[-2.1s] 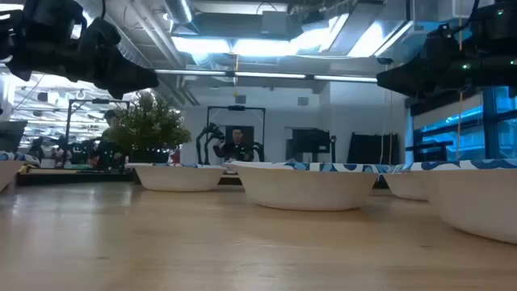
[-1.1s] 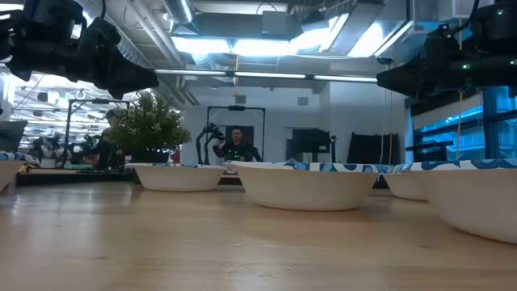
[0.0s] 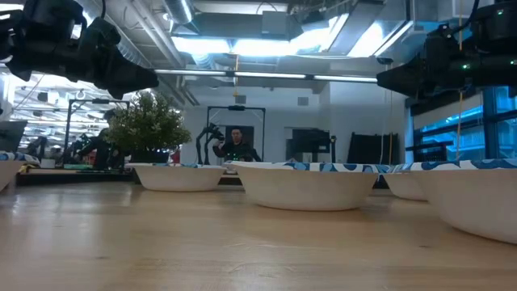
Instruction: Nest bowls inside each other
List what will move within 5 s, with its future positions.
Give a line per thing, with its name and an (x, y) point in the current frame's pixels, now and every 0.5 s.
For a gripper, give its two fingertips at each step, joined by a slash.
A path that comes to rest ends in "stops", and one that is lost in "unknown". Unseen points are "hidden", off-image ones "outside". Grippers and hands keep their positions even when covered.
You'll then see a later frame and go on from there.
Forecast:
robot's right gripper: (376, 78)/(376, 83) (376, 78)/(376, 83) (376, 78)/(376, 83) (376, 78)/(376, 83) (376, 78)/(376, 83) (375, 65)/(376, 71) (385, 58)/(386, 62) (398, 62)/(398, 66) (398, 61)/(398, 66) (398, 61)/(398, 67) (414, 93)/(417, 99)

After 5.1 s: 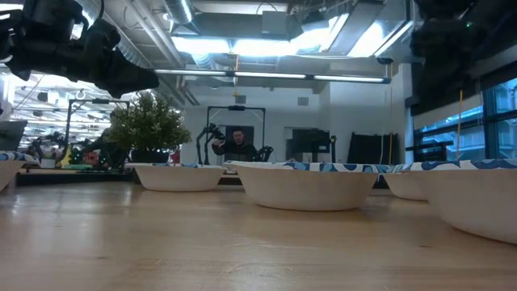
blue-patterned paper bowl: (428, 183) (428, 183) (428, 183) (428, 183) (428, 183) (428, 183) (428, 183) (425, 183) (421, 183) (396, 166) (341, 129)
robot's right gripper: (417, 98)/(421, 104) (422, 121)/(429, 125) (427, 129)/(433, 132) (431, 128)/(440, 135) (423, 132)/(434, 141) (443, 168)/(457, 172) (442, 175)/(458, 177) (440, 176)/(446, 177) (442, 177)/(443, 177) (414, 157)/(415, 157) (359, 114)/(360, 115)

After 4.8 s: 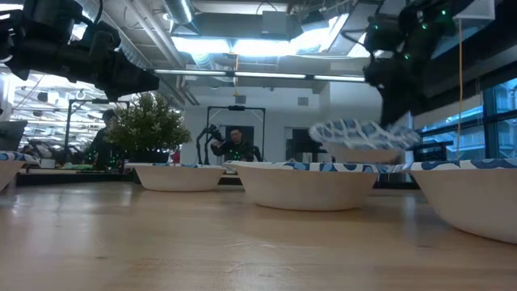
blue-patterned paper bowl: (364, 141) (311, 127) (284, 141) (283, 154) hidden hidden hidden hidden hidden hidden hidden
robot's right gripper: (381, 127)/(382, 128) (330, 118)/(331, 119) (301, 140)/(302, 141) (298, 143)/(299, 144) (295, 141)/(299, 144) (298, 136)/(300, 142) (304, 104)/(305, 112) (311, 137)/(313, 144) (321, 153)/(322, 158) stops

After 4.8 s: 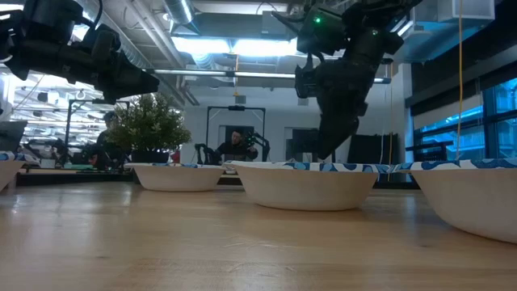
blue-patterned paper bowl: (307, 185) (307, 185) (307, 185) (307, 185) (307, 185) (307, 185) (307, 184) (295, 177) (274, 147) (273, 139) (276, 141)
robot's right gripper: (320, 154)/(322, 158) (319, 153)/(322, 160) (314, 155)/(322, 159) (317, 153)/(324, 159) (323, 172)/(328, 174) (325, 176)/(328, 177) (326, 177)/(327, 177) (316, 163)/(316, 163) (293, 124)/(293, 124) stops

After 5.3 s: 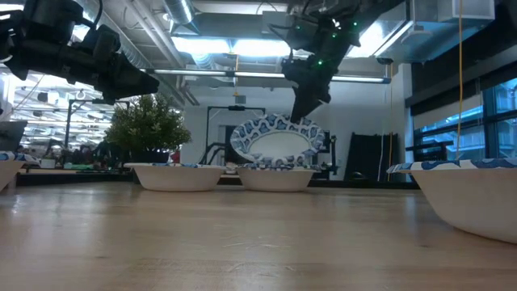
blue-patterned paper bowl: (277, 142) (276, 172) stops
robot's right gripper: (293, 122)/(294, 123) (291, 139)/(293, 139) (288, 129)/(291, 131) (304, 96)/(306, 100) (334, 84)/(335, 89) (390, 80)/(387, 92) (458, 91)/(449, 108) (494, 121)/(482, 138) (510, 141)/(483, 165) (486, 111)/(461, 149) (482, 143)/(460, 164)

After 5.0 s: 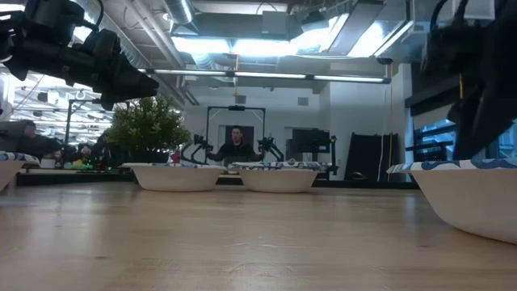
blue-patterned paper bowl: (505, 200) (505, 200) (506, 198) (503, 196) (486, 194) (414, 168) (356, 137) (298, 105) (277, 93) (282, 94) (286, 94)
robot's right gripper: (482, 143)/(460, 164) outside/(494, 193) outside/(509, 208) outside/(513, 203) (489, 195)/(486, 196) (394, 147)/(393, 149) (322, 89)/(321, 91) (299, 79)/(300, 80) (289, 124)/(290, 125) (299, 93)/(299, 93) (304, 93)/(304, 93)

